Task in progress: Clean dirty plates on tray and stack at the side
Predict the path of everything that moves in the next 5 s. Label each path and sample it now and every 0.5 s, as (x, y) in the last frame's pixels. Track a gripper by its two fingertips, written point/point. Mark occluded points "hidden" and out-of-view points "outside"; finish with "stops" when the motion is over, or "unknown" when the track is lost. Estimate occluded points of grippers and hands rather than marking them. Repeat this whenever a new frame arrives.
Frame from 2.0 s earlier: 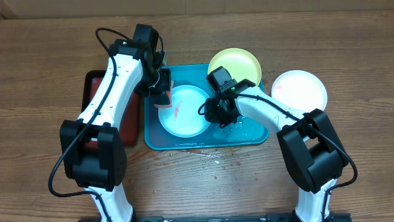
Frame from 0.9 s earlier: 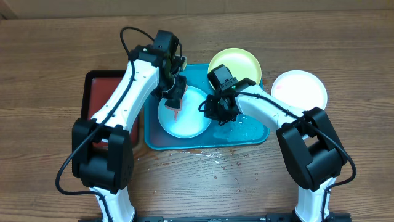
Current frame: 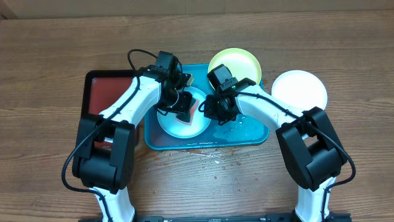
green and pink sponge: (187, 111) (180, 105) (177, 104) (182, 97) (175, 115) (185, 107) (176, 111) (175, 117) (177, 105) (160, 91) (159, 83)
robot's left gripper: (187, 109)/(187, 109) (172, 97)/(172, 97) (179, 120)/(179, 120) (181, 95)/(181, 95) (171, 117)/(171, 117) (190, 105)/(190, 105) (166, 110)/(166, 110) (174, 124)/(174, 124) (178, 99)/(179, 99) (151, 76)/(151, 76) (160, 80)/(160, 80)

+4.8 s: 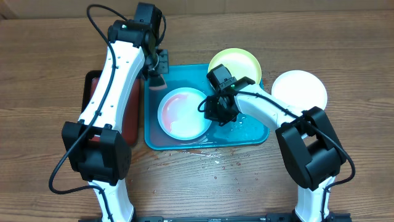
light blue plate: (185, 113) (201, 113) (208, 105) (214, 88) (209, 85) (207, 91) (204, 97) (229, 90) (255, 82) (279, 78) (298, 89)
green and pink sponge: (157, 79) (161, 89) (164, 94) (168, 94) stops
robot's left gripper: (156, 74)/(156, 74) (161, 87)/(162, 87) (163, 90)/(164, 90) (167, 89)/(168, 89) stops
robot's right gripper: (213, 118)/(213, 118) (230, 111)/(230, 111) (237, 109)/(237, 109) (239, 95)/(239, 95) (234, 92)/(235, 92) (235, 92)/(235, 92) (230, 103)/(230, 103) (227, 119)/(228, 119) (254, 102)/(254, 102) (315, 91)/(315, 91) (320, 107)/(320, 108)

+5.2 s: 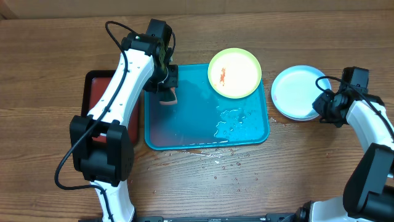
yellow plate: (235, 73) (235, 73) (235, 73) (235, 79) (227, 93) (221, 99) (217, 98) (210, 100) (203, 104) (203, 105) (188, 116)
green and pink sponge: (168, 94) (168, 94) (169, 93) (169, 93) (169, 93) (169, 93) (169, 91) (174, 92) (182, 93) (185, 104) (183, 112)
robot's left gripper: (167, 89)/(168, 89) (168, 88)/(168, 88) (168, 87)/(168, 87) (168, 87)/(168, 87) (168, 87)/(168, 87) (168, 87)/(168, 87) (168, 87)/(168, 87) (169, 83)/(169, 83) (182, 88)/(182, 88) (184, 100)/(185, 100) (183, 108)/(183, 108)
robot's right gripper: (320, 108)/(323, 111) (298, 79)/(308, 88) (249, 77)/(259, 84) (245, 95)/(252, 99) (231, 123)/(239, 126) (235, 109)/(249, 110) (235, 100)/(246, 100) (237, 106)/(237, 106) (230, 112)/(230, 112) (229, 114)/(229, 114) (216, 120)/(216, 120)

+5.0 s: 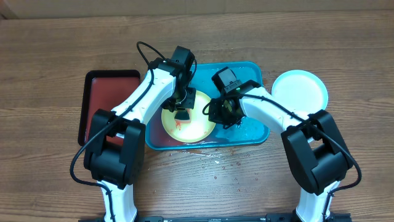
yellow plate: (188, 116) (190, 115) (192, 113) (194, 112) stops
green and pink sponge: (183, 112) (185, 114) (188, 116) (191, 118) (181, 114) (182, 101) (193, 106) (187, 111) (185, 109) (187, 107) (195, 114)
robot's left gripper: (183, 108)/(183, 108) (172, 107)/(172, 107) (174, 113)/(174, 113) (193, 115)/(193, 115) (176, 109)/(176, 109) (181, 98)/(181, 98) (196, 104)/(196, 104) (178, 104)/(179, 104) (200, 108)/(200, 108) (183, 108)/(183, 108) (200, 105)/(200, 105)

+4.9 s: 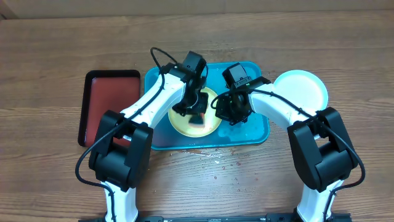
yellow plate: (195, 111) (195, 112) (194, 114) (193, 115) (193, 115) (199, 110) (207, 103) (214, 96) (223, 85) (232, 75) (230, 77)
green and pink sponge: (197, 116) (185, 104) (195, 114) (185, 112) (193, 113) (186, 107) (174, 98) (164, 92) (166, 94) (168, 96) (169, 96)
robot's left gripper: (197, 112)/(197, 112) (184, 100)/(184, 100) (194, 114)/(194, 114) (183, 105)/(183, 105) (193, 113)/(194, 113) (178, 104)/(178, 104) (157, 78)/(158, 78) (164, 88)/(165, 88) (167, 91)/(167, 91) stops
robot's right gripper: (222, 118)/(222, 118) (222, 118)/(222, 118) (221, 120)/(221, 120) (220, 121)/(220, 121) (220, 121)/(220, 121) (221, 122)/(221, 122) (226, 121)/(226, 121) (244, 103)/(244, 103) (255, 96)/(255, 96) (261, 86)/(261, 86) (261, 86)/(261, 86)

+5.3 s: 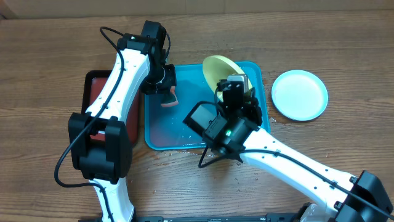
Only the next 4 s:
yellow plate: (228, 80) (247, 88) (280, 88) (304, 89) (297, 93) stops
green and pink sponge: (169, 96) (169, 96) (169, 96) (167, 96) (158, 93) (133, 96) (115, 105) (115, 106) (116, 108)
robot's left gripper: (167, 91)/(167, 91) (167, 91)/(168, 91) (167, 91)/(168, 91) (167, 91)/(168, 91) (156, 84)/(156, 84) (131, 91)/(131, 91) (109, 100)/(109, 100) (105, 110)/(123, 109) (79, 73)/(113, 68)
robot's right gripper: (256, 91)/(256, 91) (275, 96)/(276, 96) (321, 92)/(321, 92) (322, 109)/(322, 109) (303, 101)/(324, 118) (266, 78)/(291, 91) (249, 85)/(276, 92) (250, 85)/(276, 93) (249, 81)/(276, 89)

